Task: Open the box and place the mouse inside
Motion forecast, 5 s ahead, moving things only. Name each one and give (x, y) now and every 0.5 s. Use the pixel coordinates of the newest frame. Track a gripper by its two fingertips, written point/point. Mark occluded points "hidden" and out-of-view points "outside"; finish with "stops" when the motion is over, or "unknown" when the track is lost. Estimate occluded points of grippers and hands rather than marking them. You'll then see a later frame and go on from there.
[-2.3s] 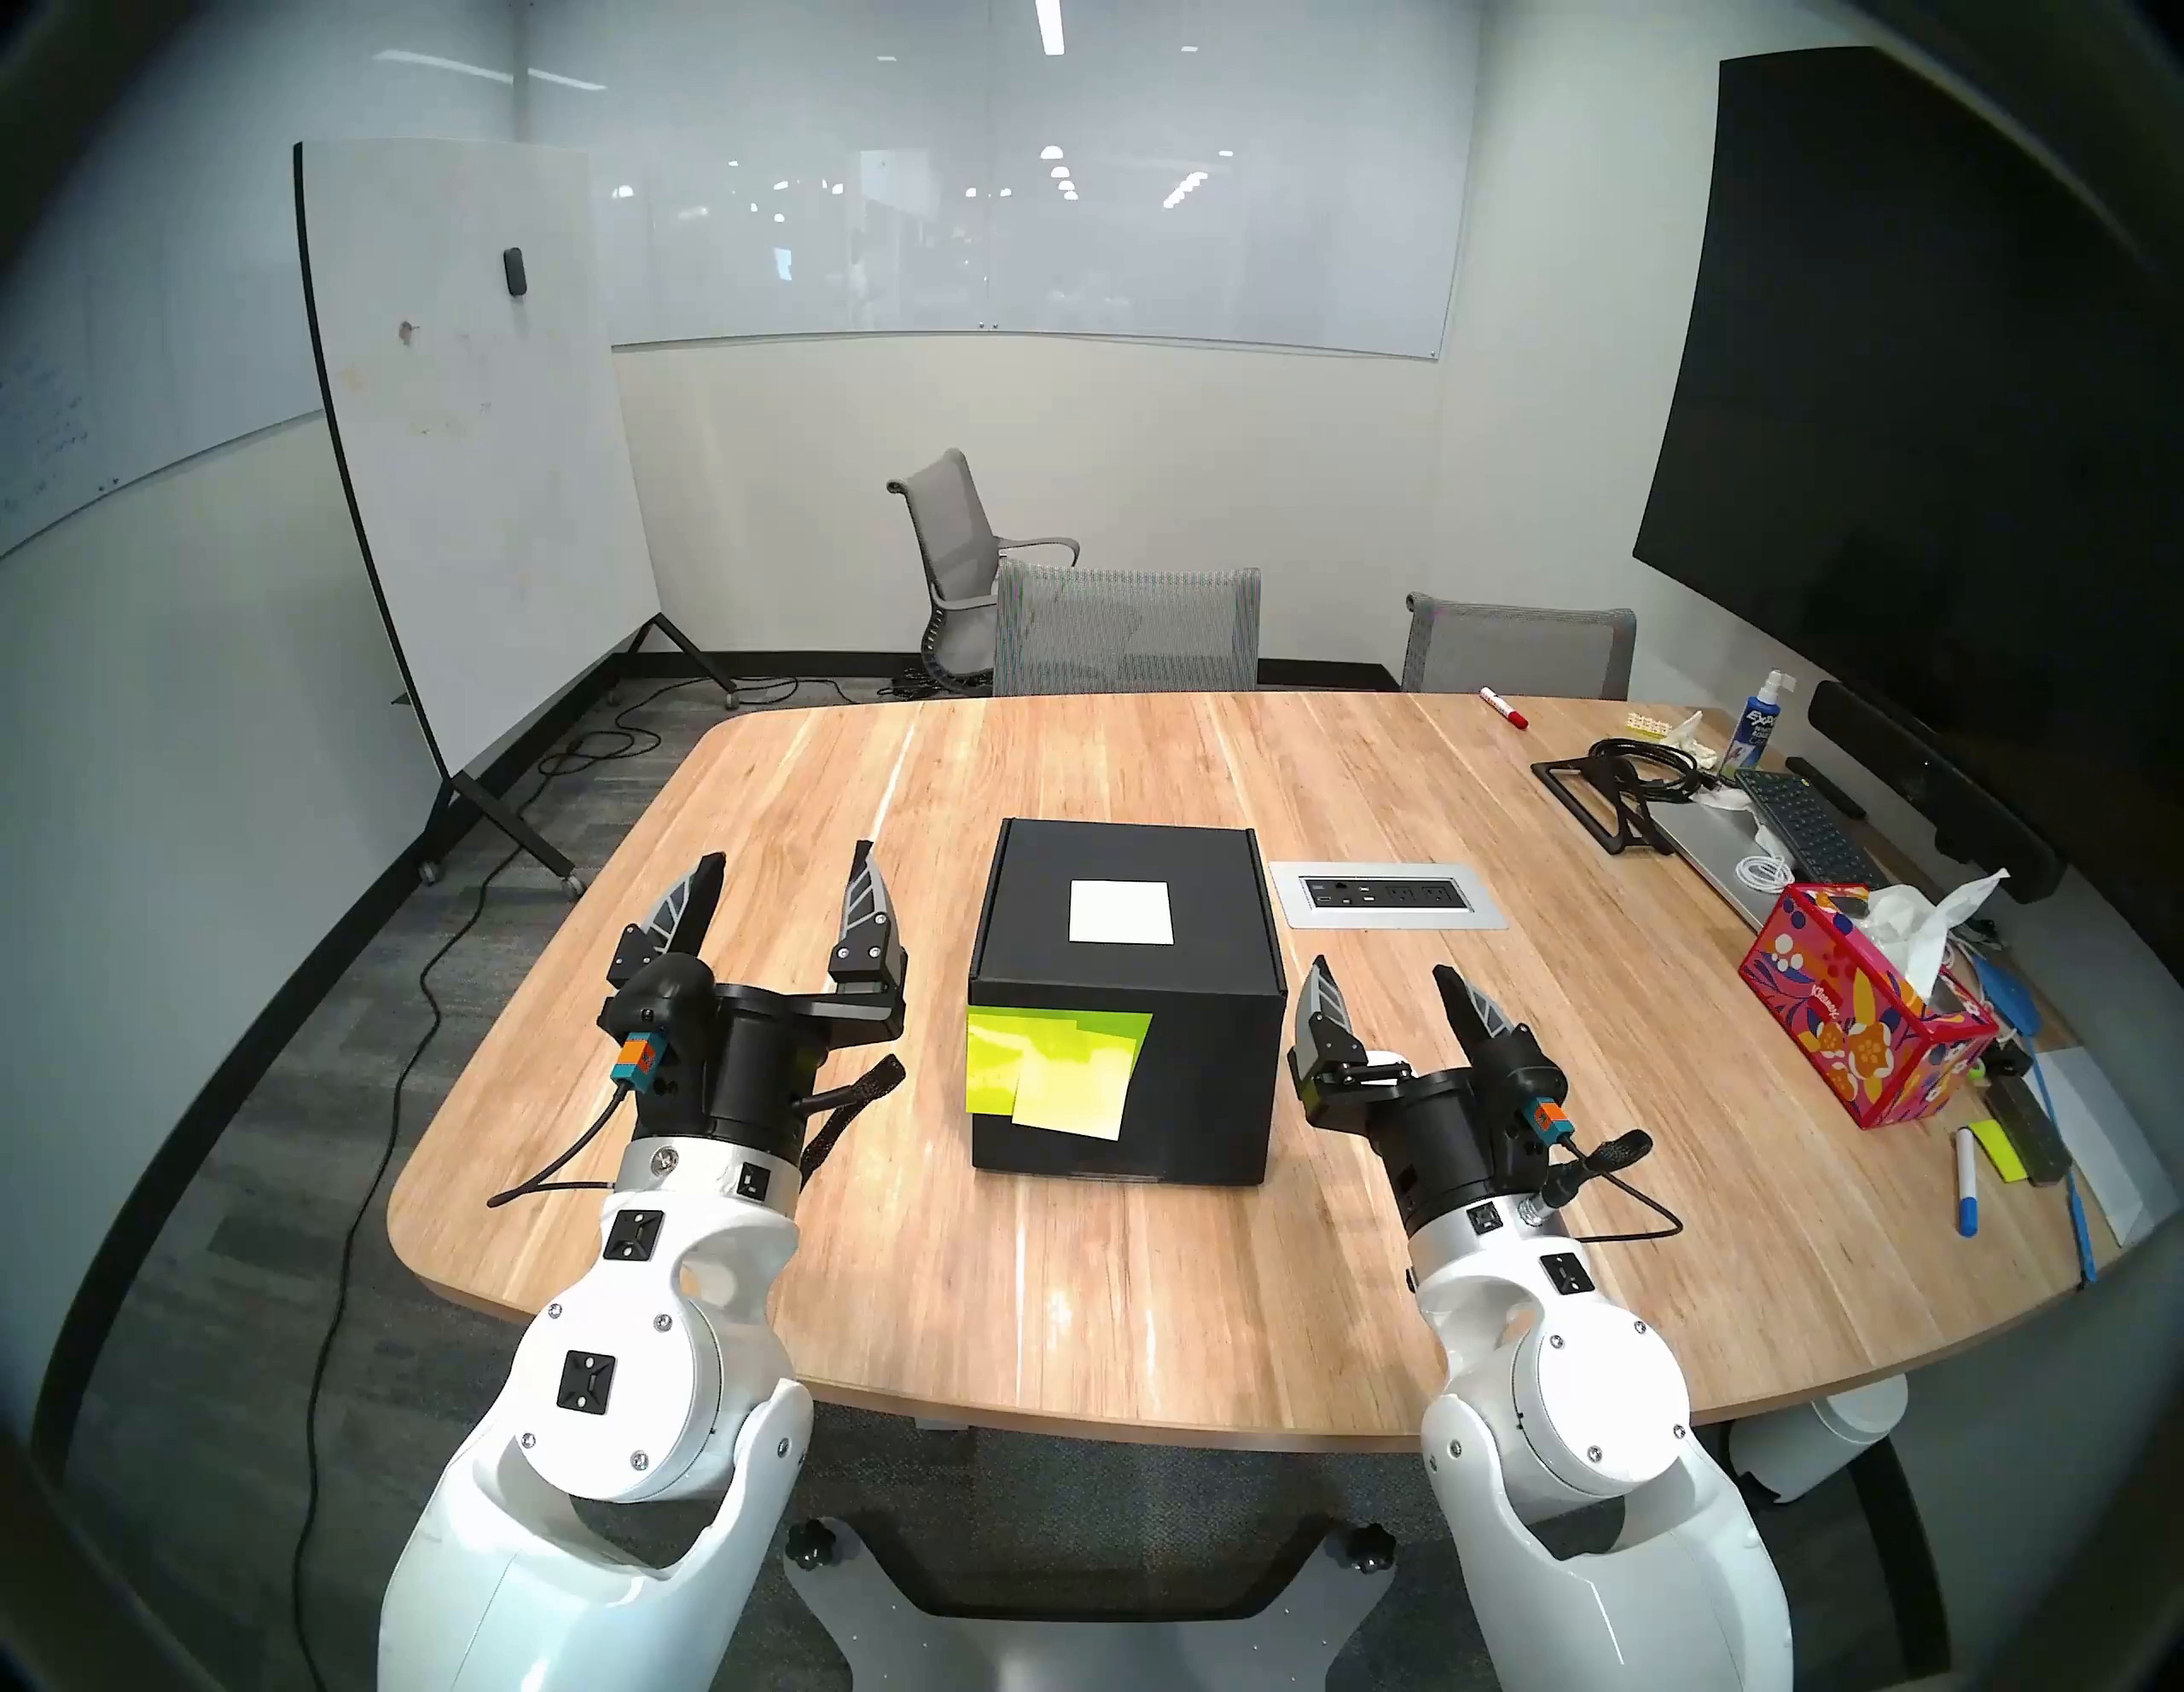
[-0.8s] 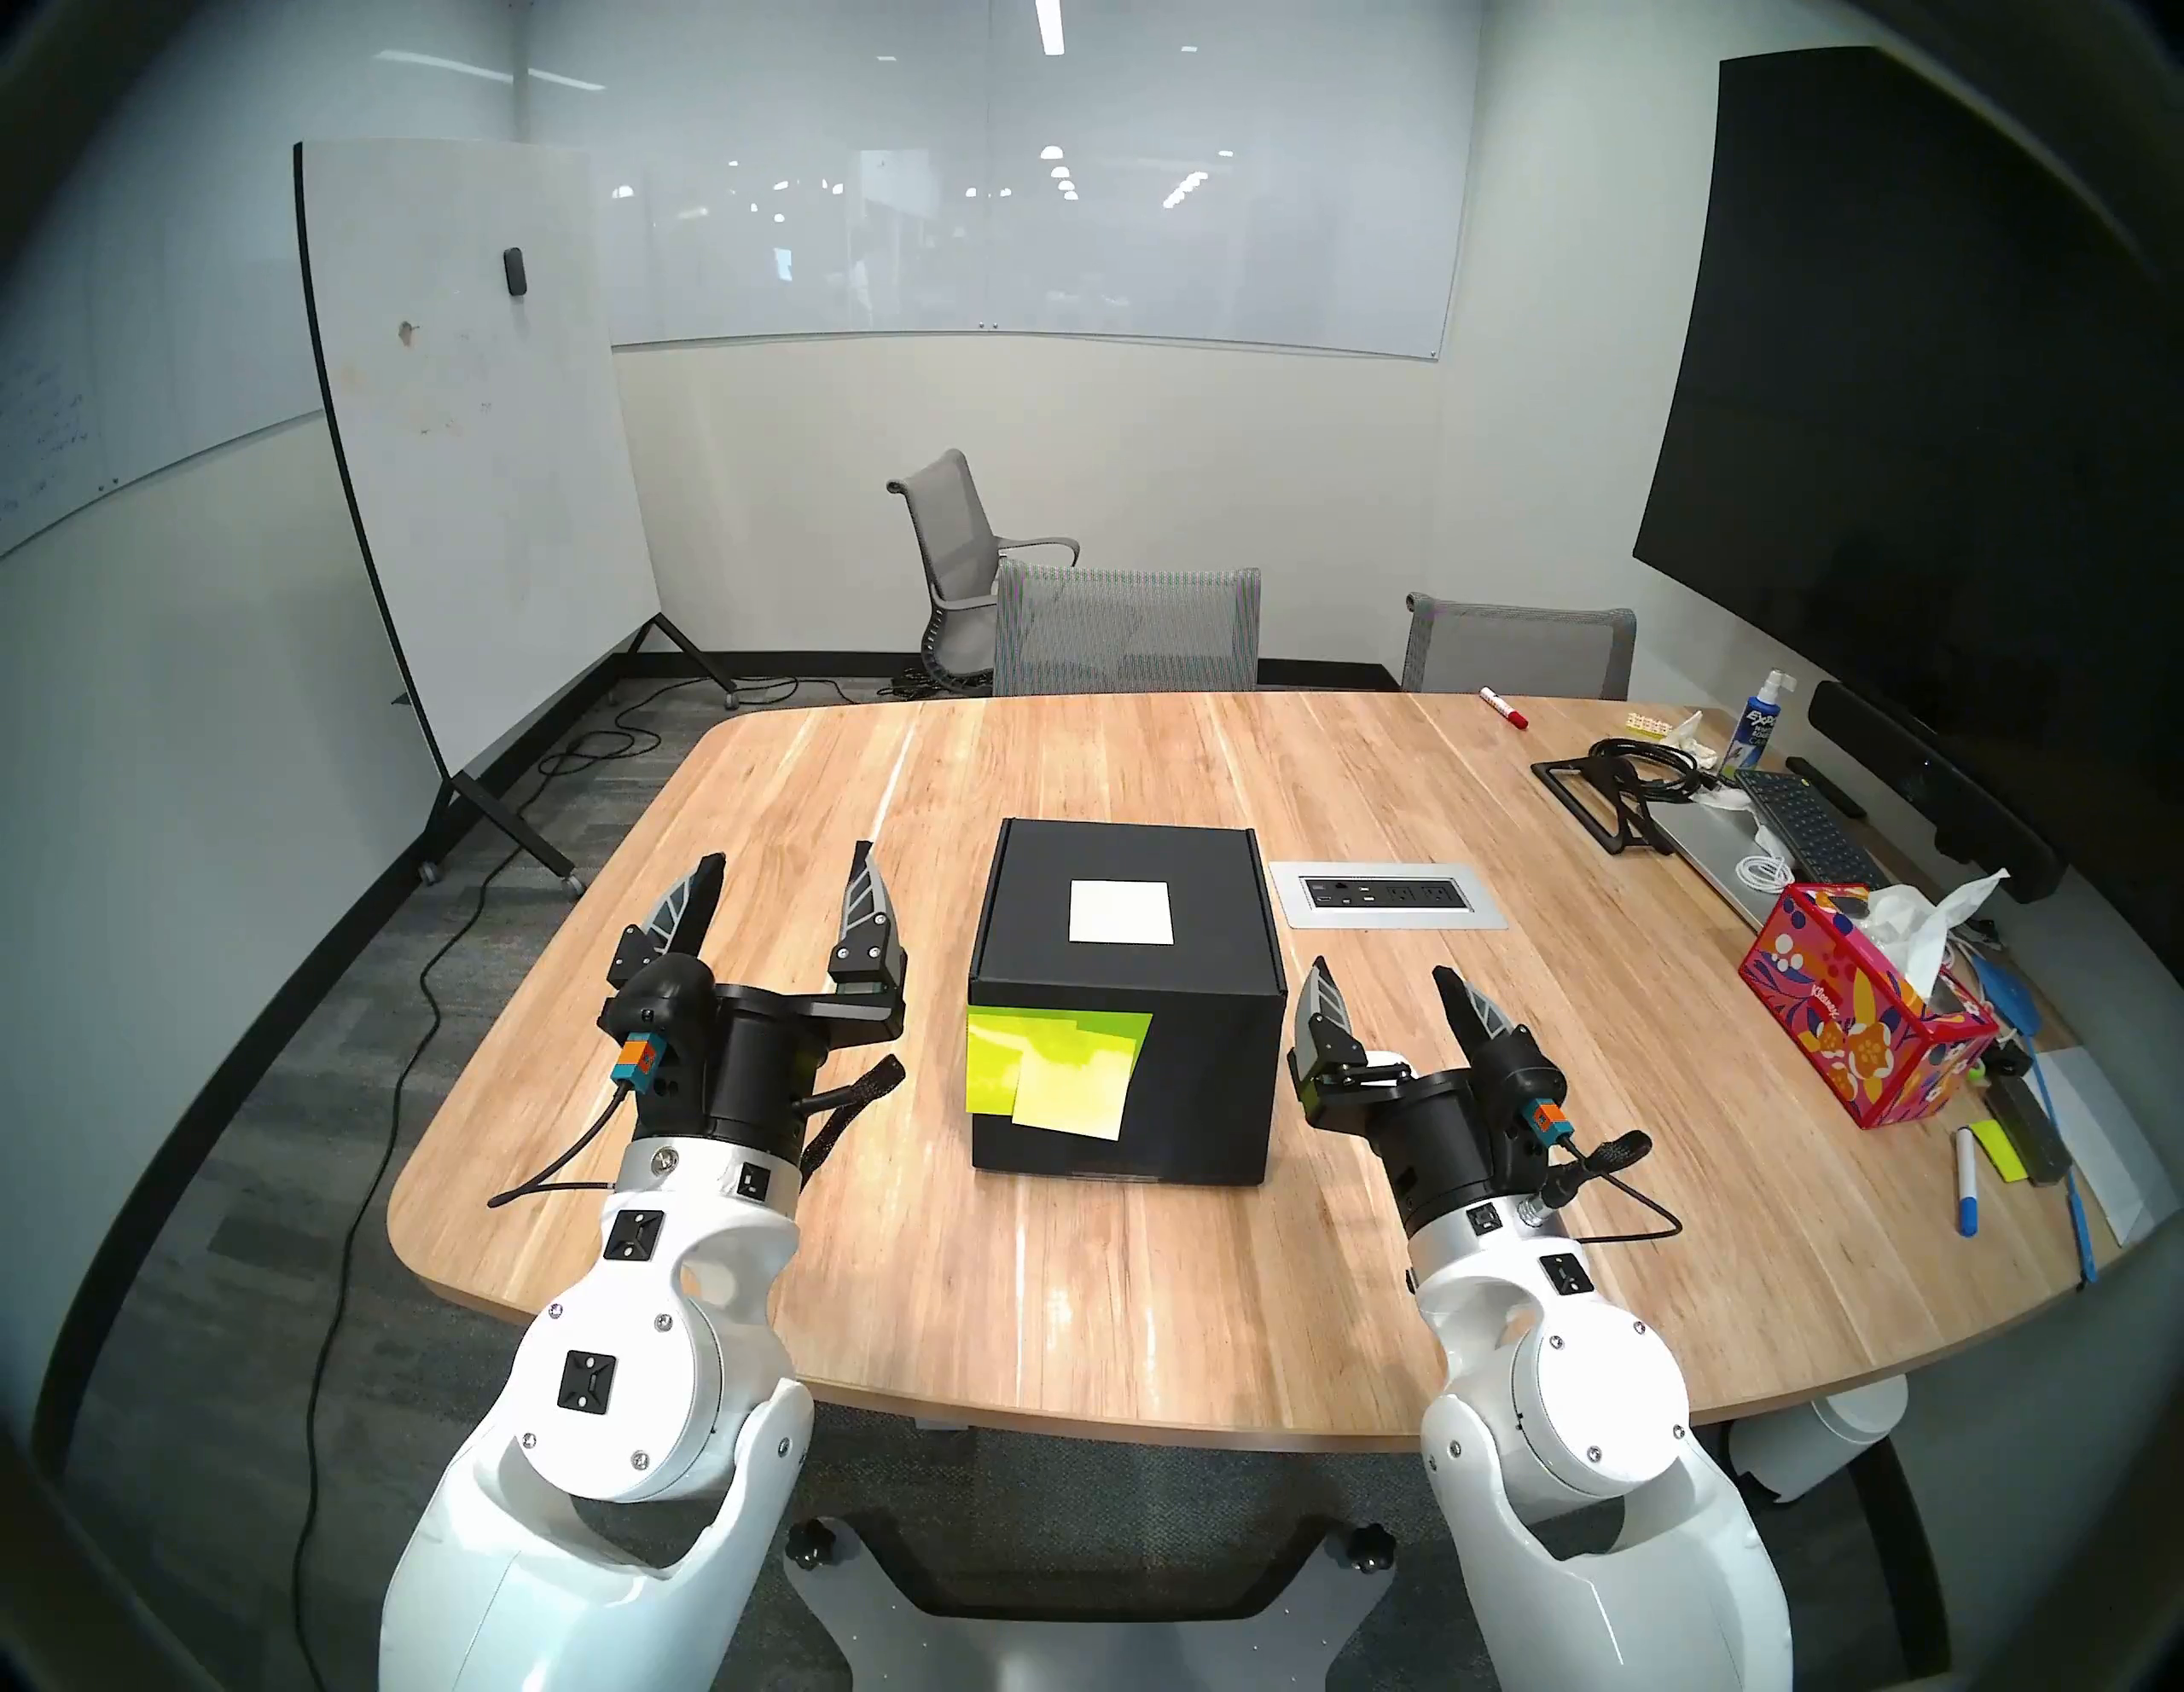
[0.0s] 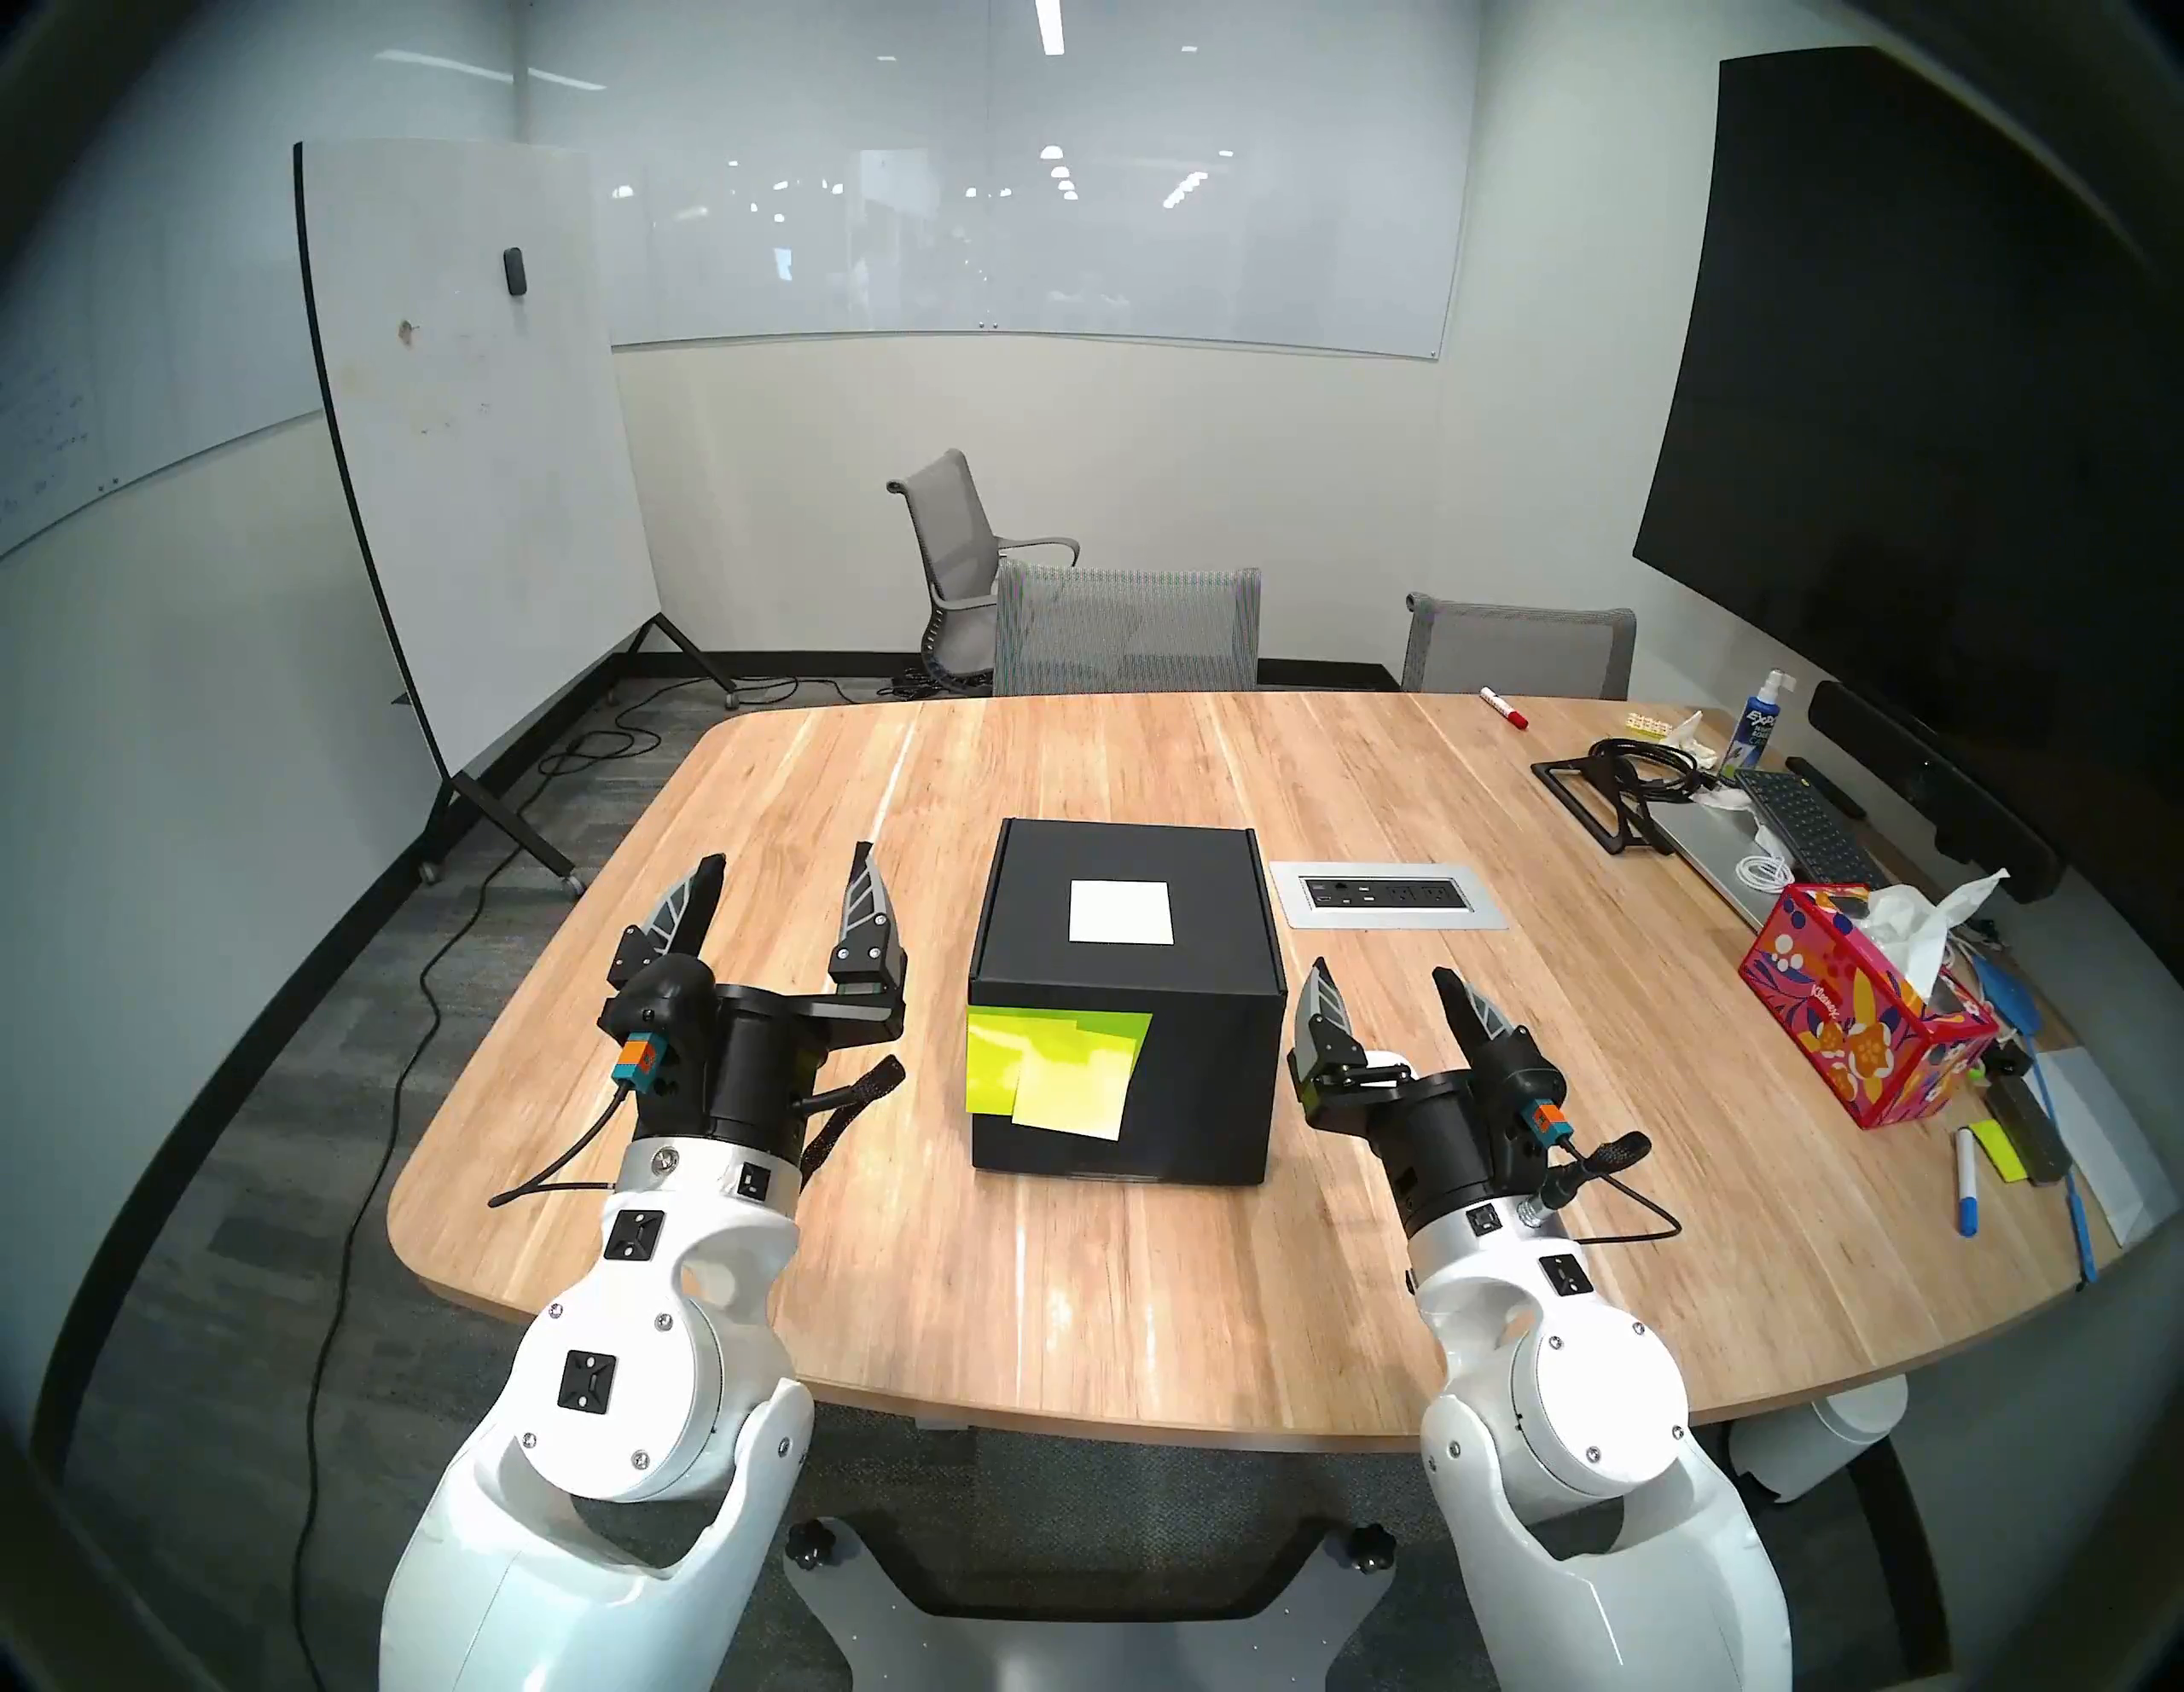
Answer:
robot's left gripper: (726, 851)/(860, 842) (749, 853)/(882, 849) (761, 821)/(888, 827) (782, 781)/(902, 808) (804, 771)/(878, 802) (834, 770)/(839, 772) (838, 802)/(842, 804) (834, 813)/(837, 816) (831, 856)/(835, 858) (822, 913)/(826, 916) (811, 989)/(813, 992)
robot's right gripper: (1427, 971)/(1318, 963) (1410, 973)/(1303, 969) (1424, 980)/(1317, 977) (1428, 1007)/(1319, 1007) (1441, 1049)/(1331, 1052) (1415, 1092)/(1409, 1092) (1375, 1158)/(1371, 1158) (1402, 1186)/(1398, 1186) stops

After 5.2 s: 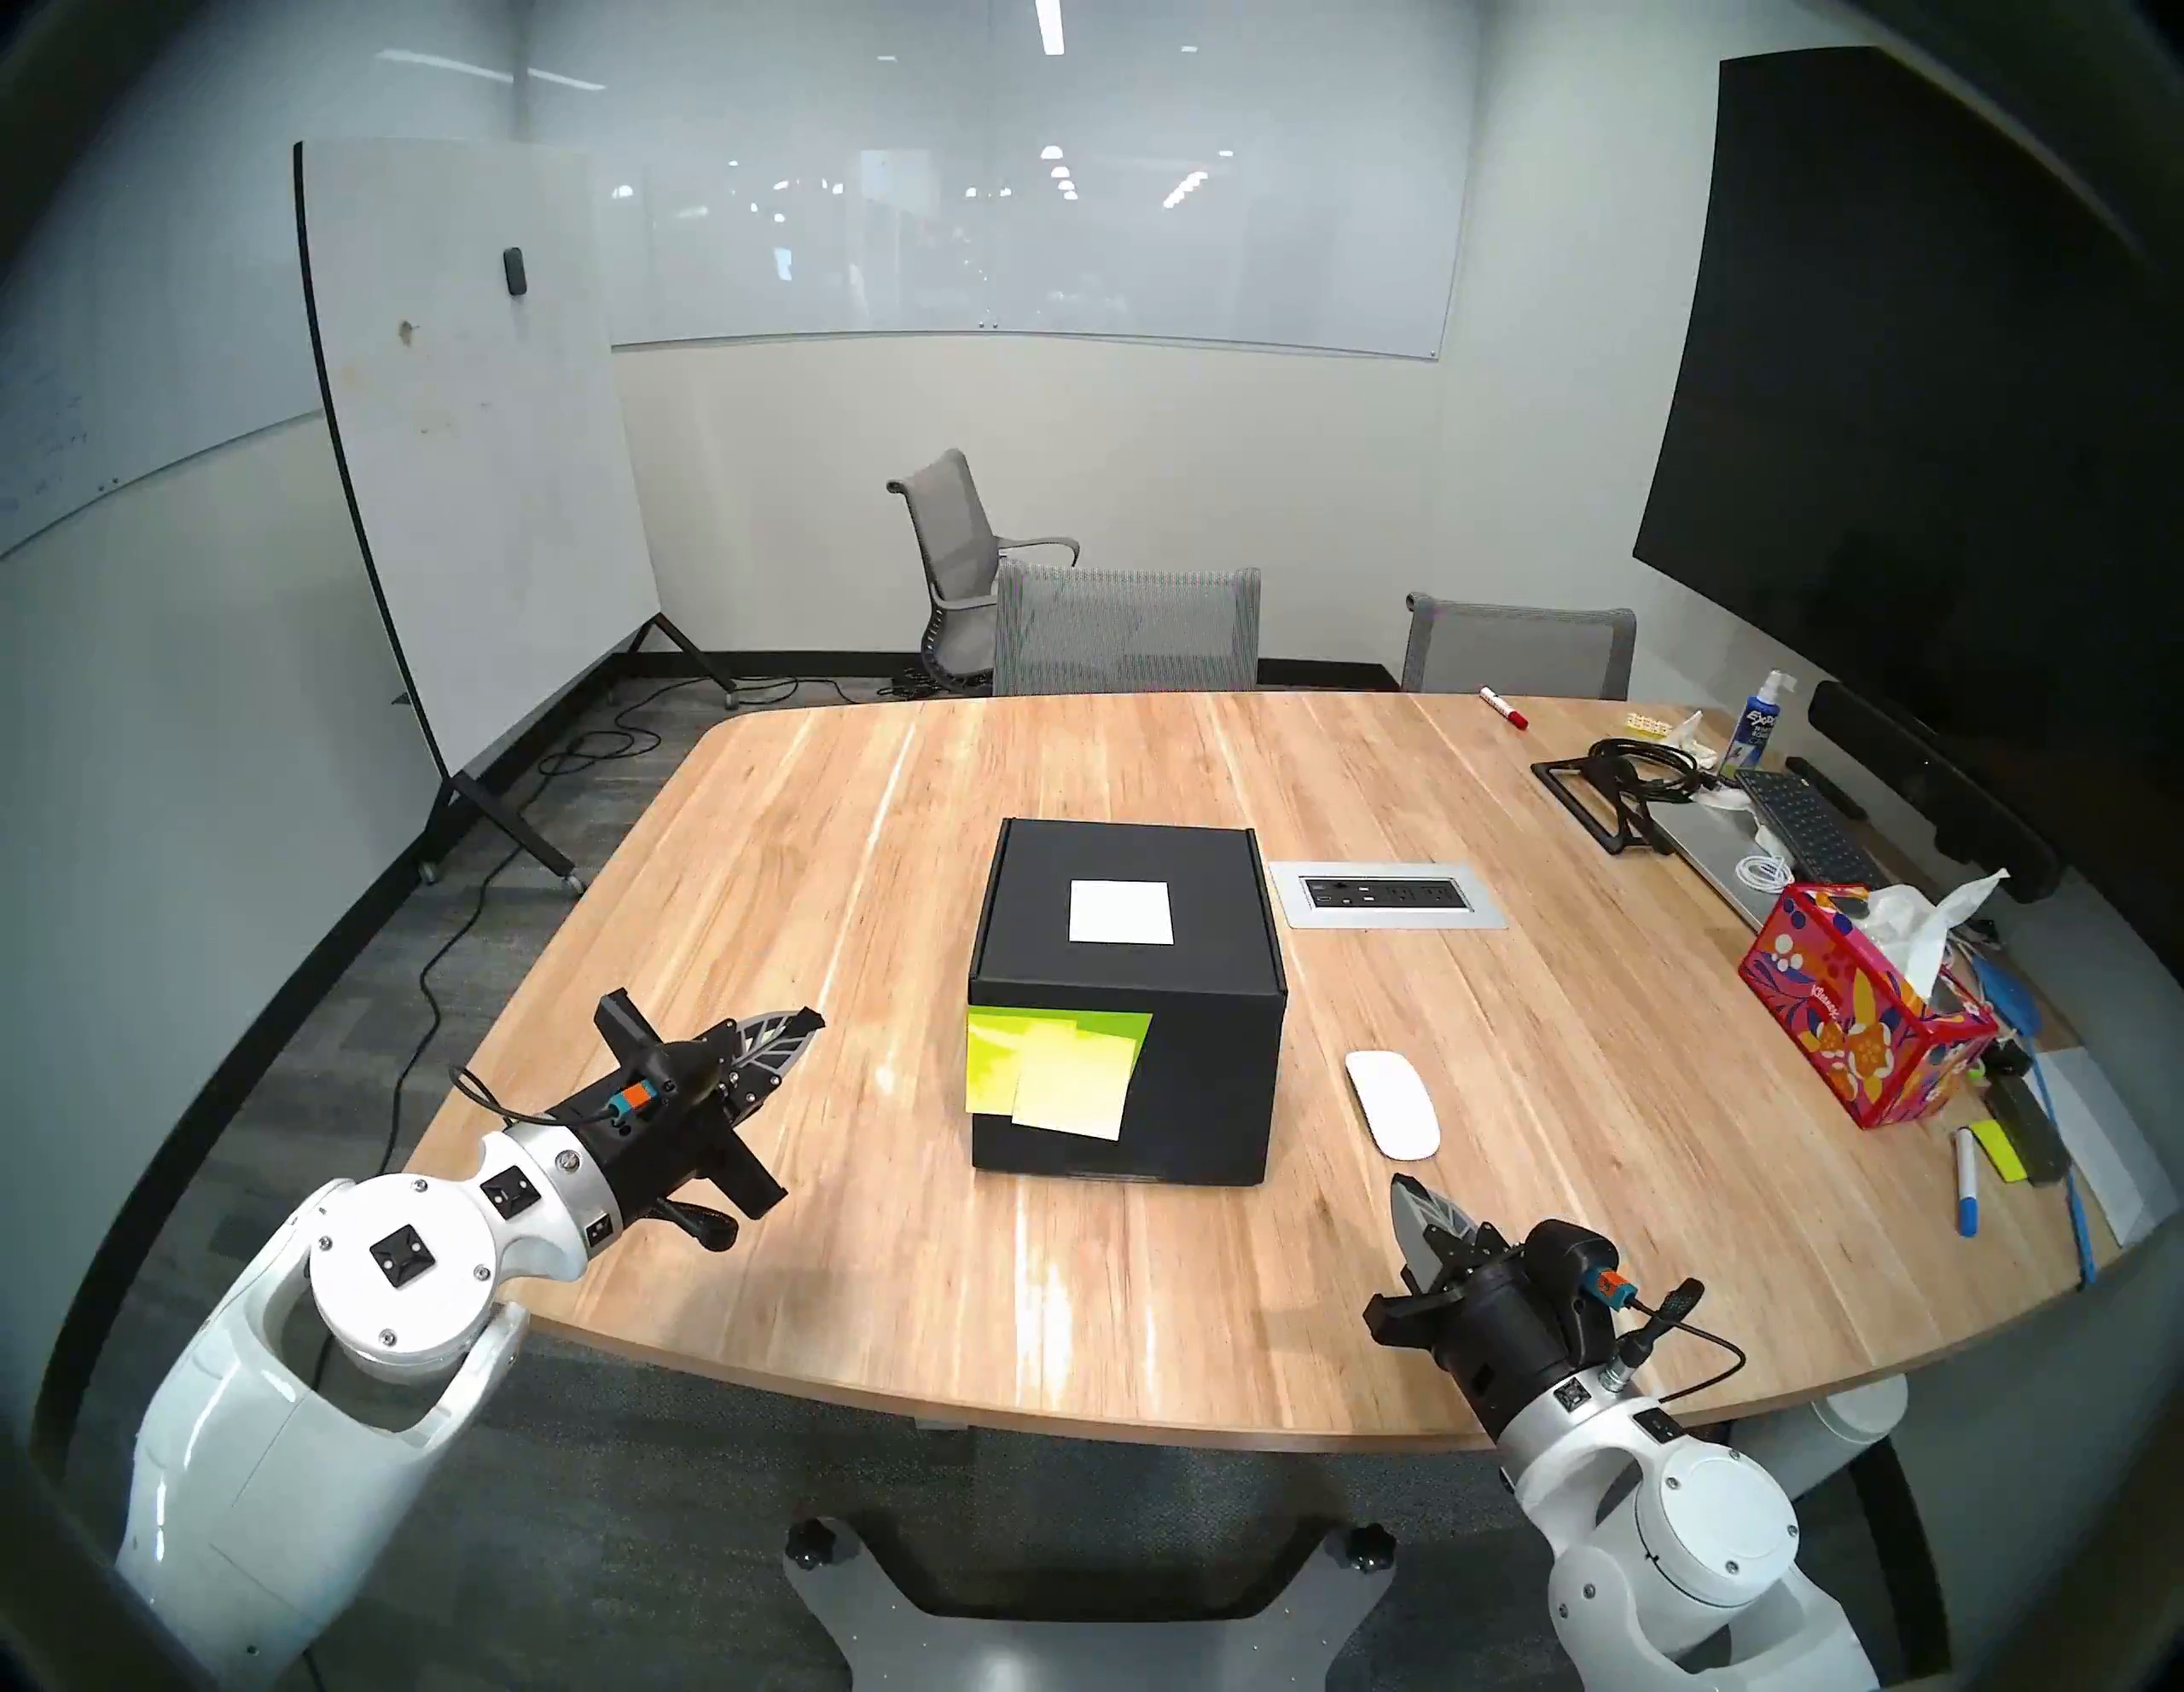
robot's left gripper: (817, 1012)/(820, 1015) (880, 1070)/(882, 1073) (914, 1079)/(916, 1082) (946, 1070)/(948, 1073) (953, 1047)/(956, 1050) stops
robot's right gripper: (1392, 1180)/(1389, 1180) (1388, 1182)/(1384, 1182) (1389, 1193)/(1385, 1193) (1400, 1196)/(1396, 1196) (1406, 1203)/(1402, 1203) (1406, 1207)/(1402, 1207) (1410, 1206)/(1406, 1206) (1416, 1211)/(1413, 1211) (1427, 1209)/(1423, 1209) (1422, 1184)/(1418, 1184) (1385, 1142)/(1382, 1143)

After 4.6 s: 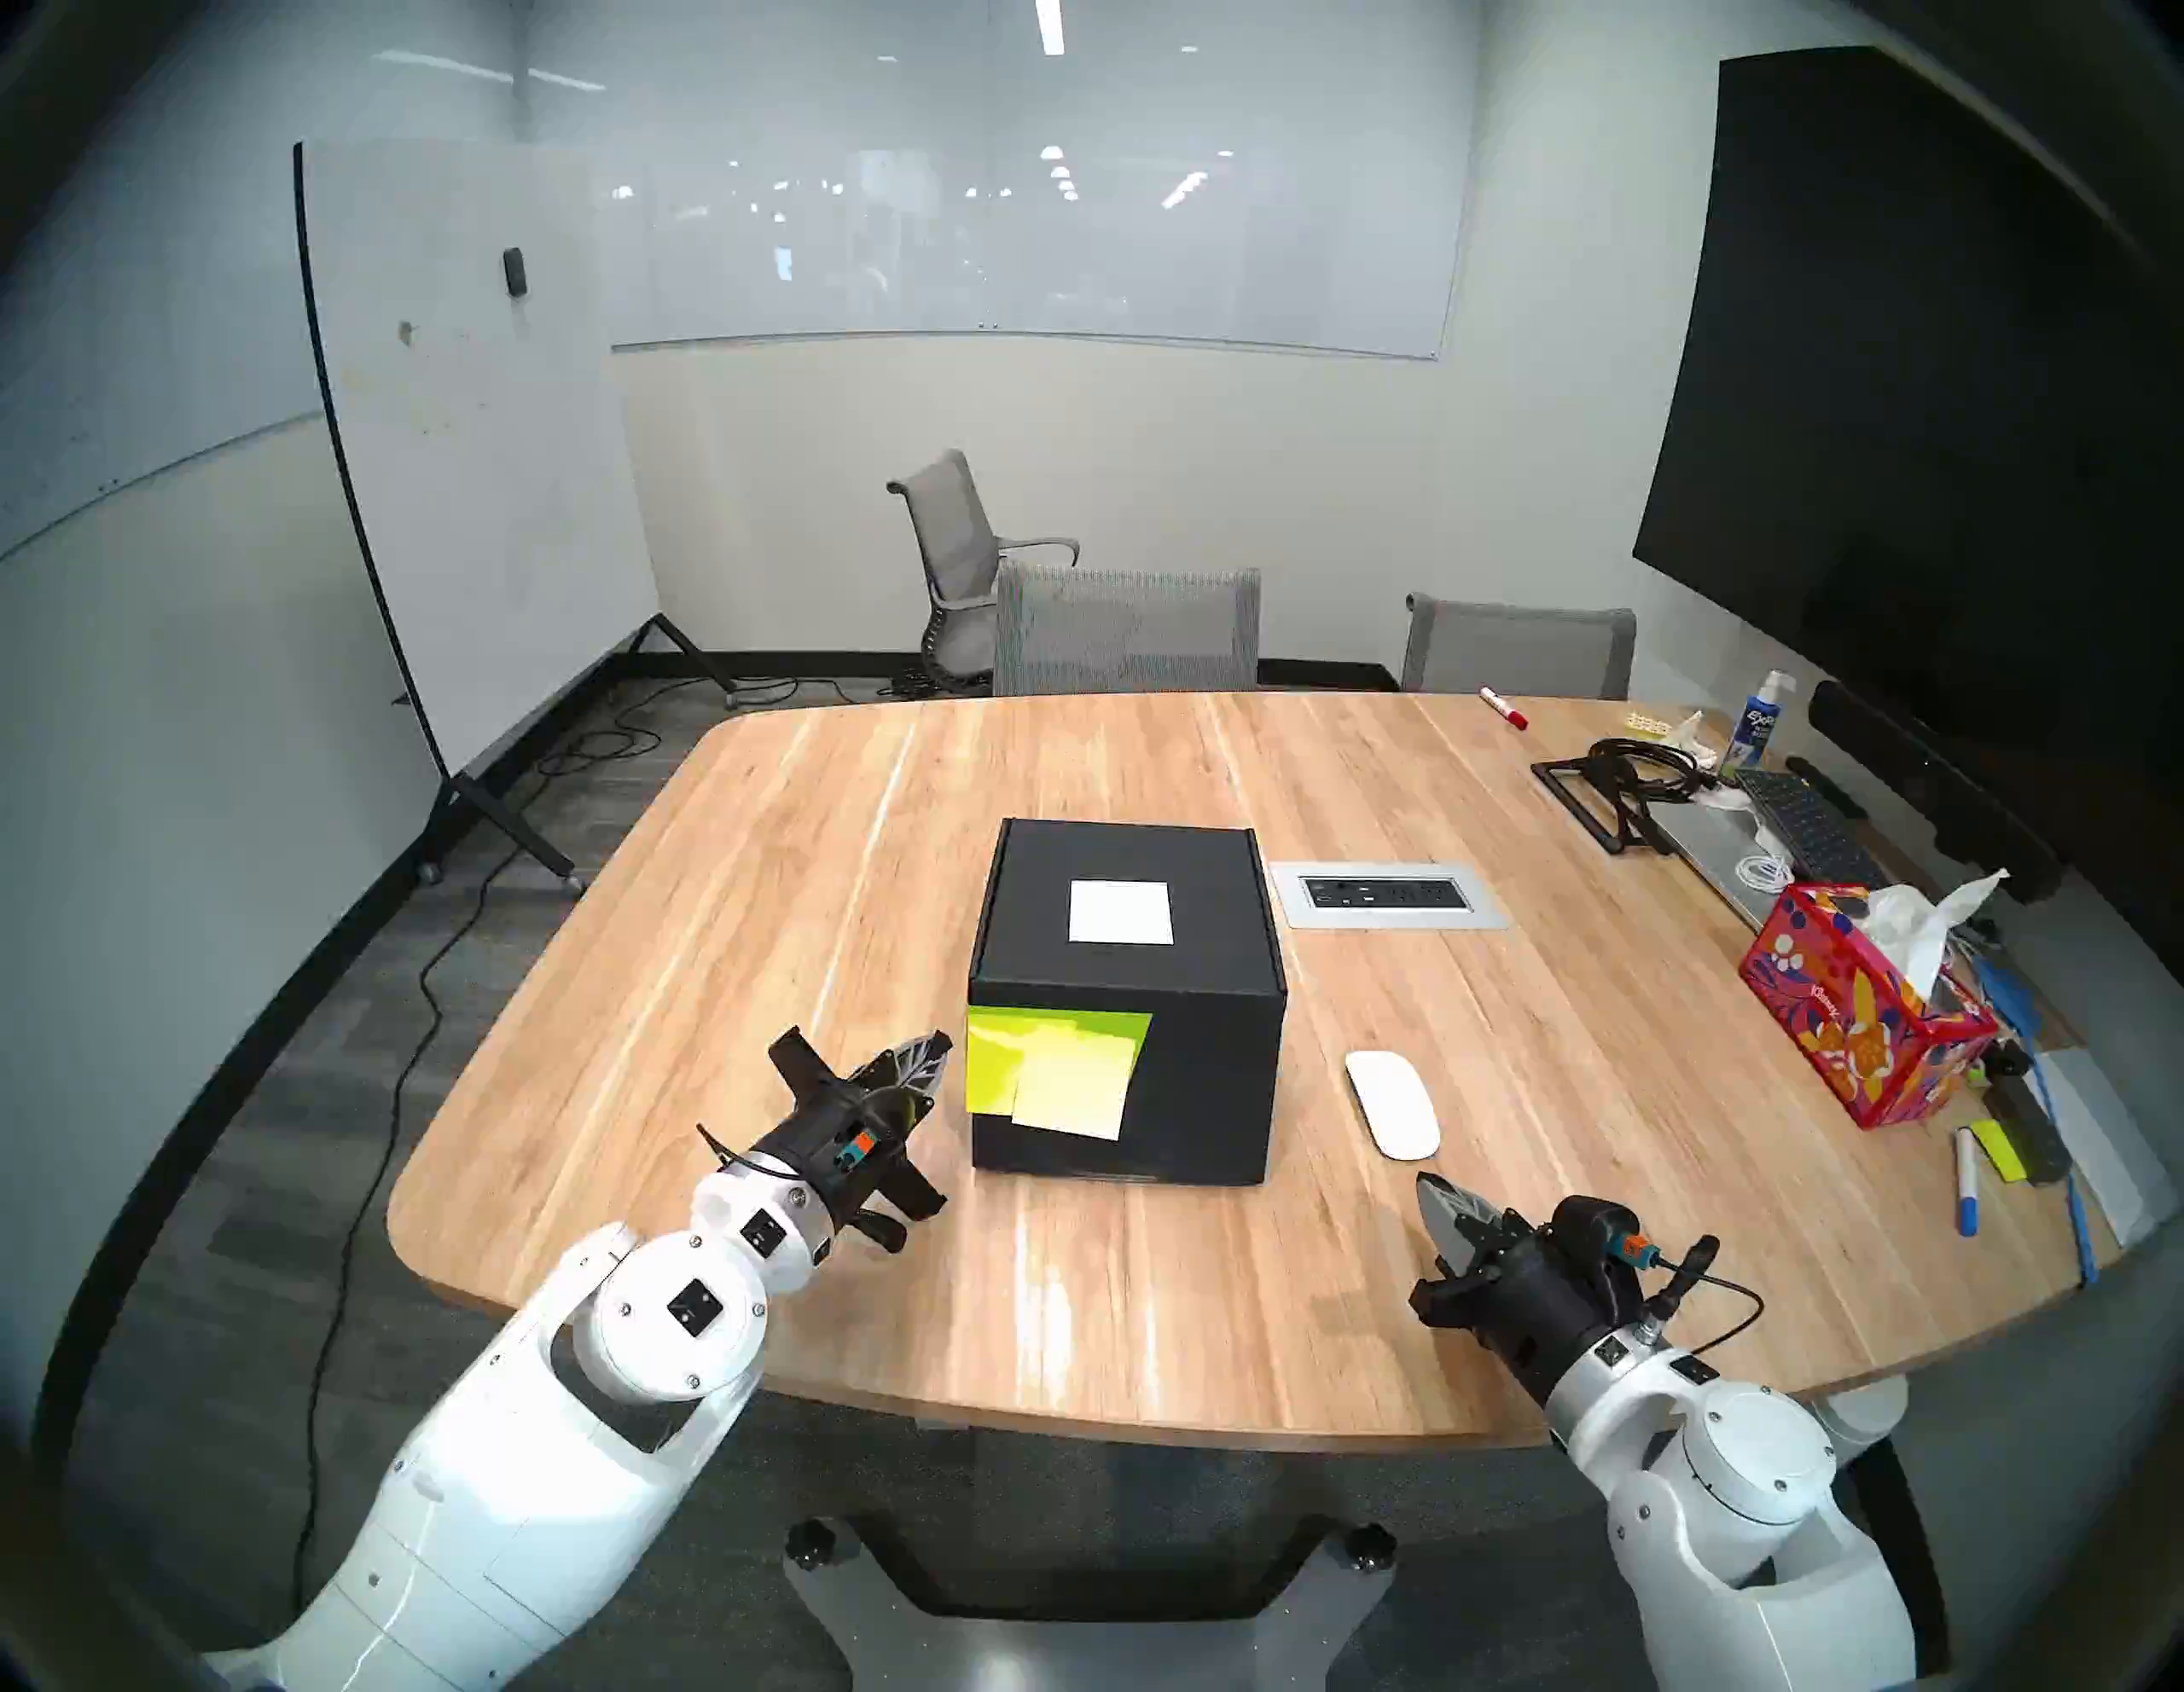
robot's right gripper: (1414, 1175)/(1411, 1176) (1376, 1136)/(1373, 1136) (1338, 1104)/(1335, 1104) (1315, 1090)/(1313, 1090) (1310, 1089)/(1307, 1090) (1302, 1082)/(1300, 1083) (1298, 1074)/(1296, 1074) stops

